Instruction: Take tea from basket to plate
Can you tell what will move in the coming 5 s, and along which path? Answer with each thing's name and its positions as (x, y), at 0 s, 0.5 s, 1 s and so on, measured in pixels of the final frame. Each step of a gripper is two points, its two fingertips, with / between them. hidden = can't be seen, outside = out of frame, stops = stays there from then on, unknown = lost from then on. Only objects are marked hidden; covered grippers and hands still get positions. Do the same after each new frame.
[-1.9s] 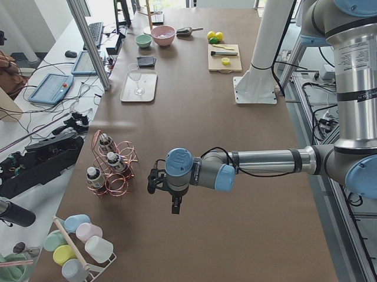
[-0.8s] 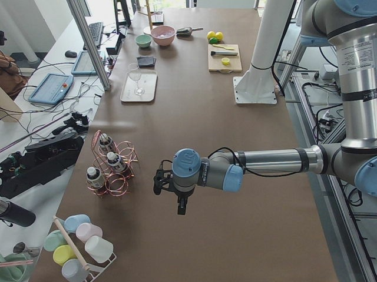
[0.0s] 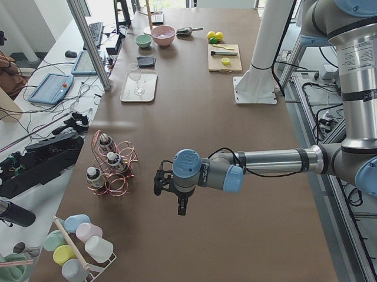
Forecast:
robot's left gripper: (182, 210)/(184, 189) (182, 211)/(184, 190) (182, 211)/(184, 190) (182, 211)/(184, 189) (182, 210)/(184, 189) (182, 210)/(184, 189) (182, 210)/(184, 189) (169, 198)/(165, 178) (150, 171)/(138, 154) (132, 145)/(113, 133) (114, 142)/(93, 132)
robot's right gripper: (195, 9)/(195, 4) (195, 9)/(195, 4) (195, 9)/(195, 4) (195, 9)/(195, 4) (195, 8)/(195, 4) (194, 7)/(194, 3) (190, 7)/(190, 4) (186, 9)/(184, 5) (182, 14)/(178, 11) (181, 22)/(174, 21) (182, 24)/(173, 23)

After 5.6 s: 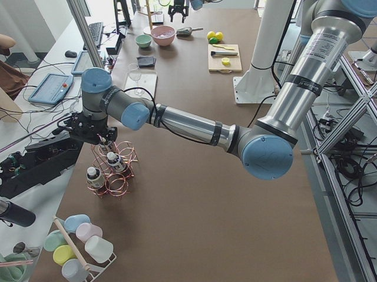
copper wire bottle basket: (113, 166) (113, 166) (113, 166) (117, 164) (132, 157) (146, 147) (164, 125) (182, 103) (186, 93) (189, 84) (189, 79)
tea bottle with white cap: (108, 147) (108, 147) (108, 147) (112, 144) (126, 136) (141, 126) (154, 109) (168, 91) (174, 81) (179, 72) (180, 67)
robot's left gripper: (106, 144)/(84, 137) (105, 148)/(83, 142) (107, 146)/(88, 141) (102, 145)/(94, 143) (103, 132)/(97, 130) (134, 112)/(129, 110) (155, 84)/(150, 83) (171, 72)/(166, 72) (183, 60)/(179, 60) (187, 55)/(183, 55) (190, 53)/(186, 53)
robot's right gripper: (182, 24)/(172, 23) (183, 24)/(172, 23) (183, 24)/(172, 23) (184, 23)/(172, 22) (186, 27)/(175, 26) (190, 34)/(178, 34) (193, 39)/(180, 38) (196, 42)/(183, 41) stops

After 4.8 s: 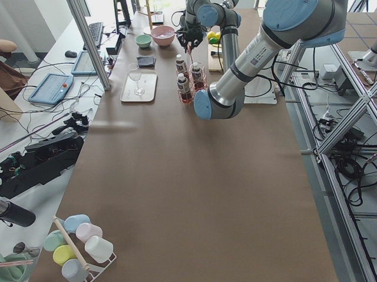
tea bottle with white cap: (182, 68) (180, 66) (179, 64) (181, 65) (183, 66) (183, 65) (183, 65) (183, 65) (183, 65) (183, 64) (181, 60)
robot's right gripper: (197, 42)/(184, 42) (197, 42)/(184, 42) (197, 42)/(184, 42) (197, 43)/(184, 43) (194, 46)/(180, 47) (189, 51)/(175, 51) (187, 55)/(174, 54) (189, 57)/(176, 57) (187, 58)/(178, 57) (185, 57)/(180, 57) (182, 52)/(177, 52)

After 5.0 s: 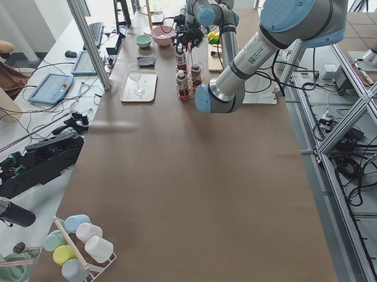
copper wire bottle basket: (190, 77) (189, 77) (189, 77) (187, 77) (184, 77) (180, 79) (169, 96) (159, 113) (149, 129) (136, 144) (129, 150)
tea bottle with white cap: (181, 59) (175, 49) (169, 38) (160, 43) (150, 52) (141, 59) hidden hidden hidden hidden hidden
robot's left gripper: (190, 53)/(186, 53) (190, 53)/(186, 53) (190, 53)/(186, 53) (189, 52)/(186, 52) (183, 48)/(180, 48) (182, 54)/(178, 54) (174, 70)/(169, 70) (157, 91)/(152, 90) (141, 104)/(136, 103) (125, 117)/(120, 116) (115, 131)/(109, 130)
robot's right gripper: (182, 51)/(177, 51) (177, 34)/(172, 34) (170, 21)/(165, 21) (153, 28)/(149, 27) (139, 40)/(136, 38) (138, 50)/(135, 47) (138, 53)/(135, 51) (140, 56)/(137, 53) (141, 57)/(139, 55) (141, 57)/(139, 55) (142, 55)/(136, 49)

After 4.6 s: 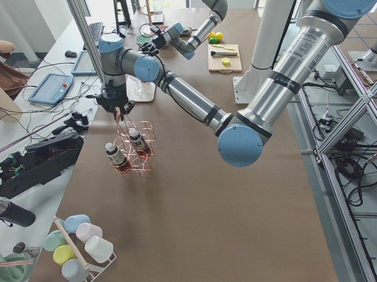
copper wire bottle basket: (133, 147) (128, 150) (123, 154) (123, 156) (124, 157) stops
robot's left gripper: (122, 121)/(117, 120) (113, 133)/(108, 132) (110, 135)/(105, 134) (111, 135)/(105, 134) (115, 130)/(94, 127) (128, 134)/(108, 126) (151, 167)/(138, 151) (170, 204)/(165, 183) (183, 229)/(178, 207) (180, 211)/(173, 190) (176, 206)/(169, 185)
robot's right gripper: (142, 57)/(138, 54) (141, 53)/(135, 48) (143, 49)/(136, 44) (147, 51)/(140, 47) (156, 42)/(152, 39) (162, 29)/(163, 25) (173, 21)/(177, 16) (184, 15)/(187, 10) (189, 13)/(190, 8) stops

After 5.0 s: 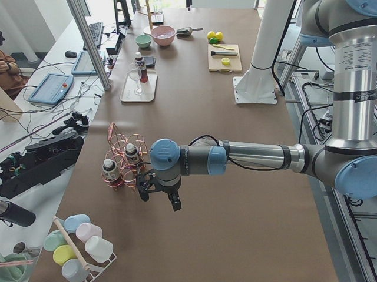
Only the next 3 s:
robot's left gripper: (176, 206)/(169, 185) (174, 208)/(170, 187) (173, 211)/(175, 189) stops

